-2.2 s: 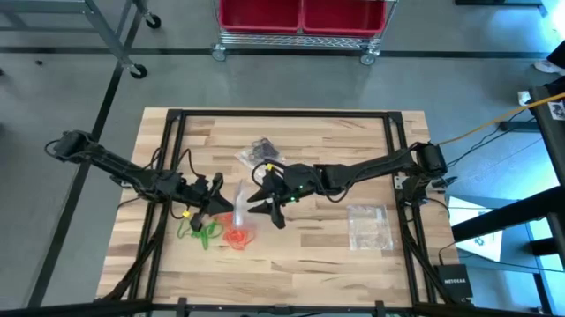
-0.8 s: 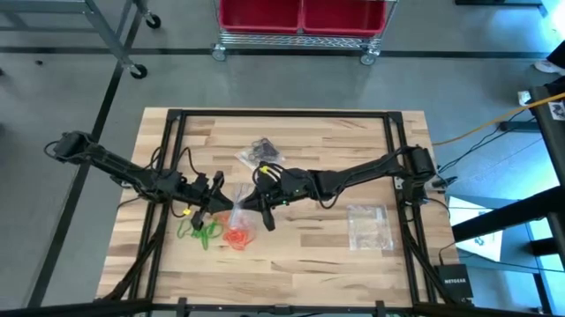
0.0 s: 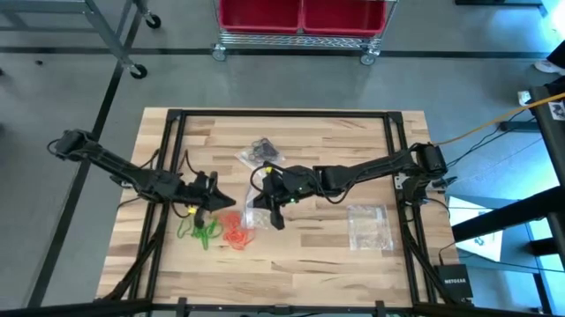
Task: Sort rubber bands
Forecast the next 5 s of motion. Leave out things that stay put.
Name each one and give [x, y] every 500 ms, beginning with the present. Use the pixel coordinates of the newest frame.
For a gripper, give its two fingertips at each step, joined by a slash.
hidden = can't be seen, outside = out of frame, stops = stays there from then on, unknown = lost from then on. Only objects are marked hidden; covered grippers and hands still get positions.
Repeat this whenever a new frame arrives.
empty clear zip bag: [257, 205] [256, 204] [254, 204] [255, 203] [255, 203] [253, 200] [245, 200] stops
robot's left gripper: [236, 203]/[236, 204] [237, 196]/[234, 204] [246, 196]/[244, 205] [241, 201]/[238, 210] [245, 198]/[242, 207] [246, 200]/[246, 200] [237, 197]/[237, 197] stops
robot's right gripper: [248, 206]/[248, 206] [245, 203]/[245, 203] [244, 202]/[244, 202] [245, 203]/[245, 203] [245, 203]/[245, 203] [245, 202]/[245, 202] [259, 202]/[259, 202] [257, 195]/[258, 192] [257, 186]/[259, 179] stops

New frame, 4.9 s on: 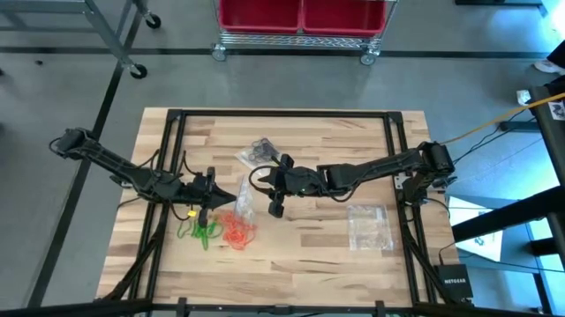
empty clear zip bag: [245, 202] [245, 202] [243, 208] [241, 213] [242, 215] [241, 220] [246, 217] [250, 214] [252, 214] stops
robot's left gripper: [237, 199]/[237, 199] [237, 199]/[237, 199] [236, 204]/[236, 204] [235, 208]/[235, 208] [235, 208]/[235, 208] [236, 206]/[235, 208] [235, 200]/[233, 206] [251, 202]/[251, 209] [251, 195]/[253, 201] [249, 196]/[251, 202] [251, 200]/[253, 206]
robot's right gripper: [257, 188]/[259, 181] [257, 188]/[259, 181] [253, 192]/[254, 184] [246, 200]/[246, 192] [242, 197]/[242, 192] [251, 199]/[251, 199] [266, 198]/[266, 198] [264, 202]/[264, 202] [261, 205]/[261, 205] [266, 199]/[270, 192] [268, 201]/[271, 195]

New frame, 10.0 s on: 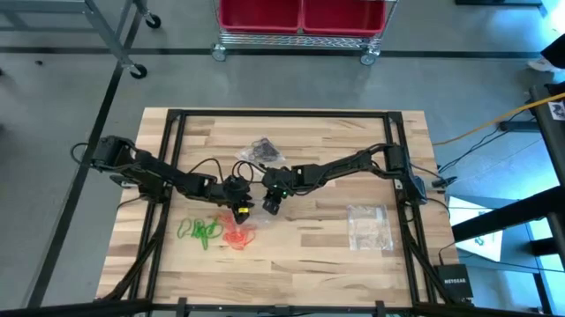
empty clear zip bag: [253, 210] [253, 210] [253, 211] [254, 213] [254, 216] [254, 217] [254, 218] [252, 219] [250, 220] stops
robot's left gripper: [252, 200]/[254, 205] [253, 189]/[255, 196] [248, 191]/[249, 198] [252, 198]/[252, 204] [254, 205]/[254, 211] [254, 208]/[254, 208] [242, 199]/[242, 199] [228, 198]/[231, 202] [234, 196]/[238, 201] [237, 200]/[239, 205] [231, 199]/[234, 204]
robot's right gripper: [265, 198]/[268, 191] [266, 197]/[269, 191] [265, 197]/[268, 191] [265, 197]/[268, 191] [264, 197]/[267, 191] [264, 196]/[267, 190] [270, 189]/[273, 183] [279, 209]/[283, 202] [279, 219]/[283, 212] [267, 222]/[270, 216] [266, 220]/[269, 213]

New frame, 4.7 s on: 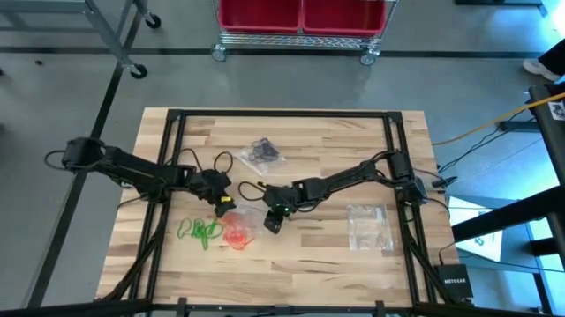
empty clear zip bag: [247, 222] [247, 221] [247, 223] [250, 223] [253, 211] [256, 194] [258, 189] stops
robot's left gripper: [233, 202]/[236, 208] [230, 199]/[233, 204] [239, 208]/[241, 213] [242, 206]/[242, 206] [243, 192]/[243, 192] [245, 187]/[245, 187] [250, 189]/[250, 189] [250, 190]/[250, 190] [251, 190]/[251, 190] [250, 188]/[251, 190] [245, 189]/[245, 195]
robot's right gripper: [266, 220]/[270, 213] [266, 220]/[269, 213] [266, 220]/[269, 213] [265, 220]/[268, 214] [271, 204]/[273, 196] [265, 207]/[270, 198] [261, 197]/[271, 187] [261, 192]/[268, 185] [262, 193]/[265, 190] [263, 192]/[263, 192] [259, 187]/[259, 187]

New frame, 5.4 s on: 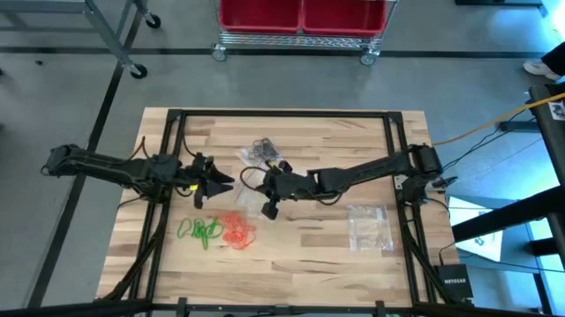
empty clear zip bag: [256, 192] [250, 186] [250, 183] [249, 180] [248, 180] [246, 181] [244, 183] [241, 186] [239, 190] [236, 193] [234, 195]
robot's left gripper: [235, 182]/[233, 189] [229, 178]/[225, 186] [232, 177]/[227, 189] [239, 174]/[236, 188] [241, 172]/[238, 187] [240, 177]/[239, 181] [236, 184]/[236, 184] [231, 182]/[231, 182] [228, 187]/[228, 187] [232, 190]/[232, 190] [232, 190]/[232, 190]
robot's right gripper: [257, 189]/[257, 189] [240, 186]/[240, 186] [239, 181]/[239, 181] [239, 176]/[239, 176] [239, 174]/[239, 174] [239, 175]/[239, 175] [244, 181]/[244, 181] [255, 176]/[255, 176] [244, 183]/[245, 176] [229, 186]/[230, 178] [227, 185]/[228, 183]

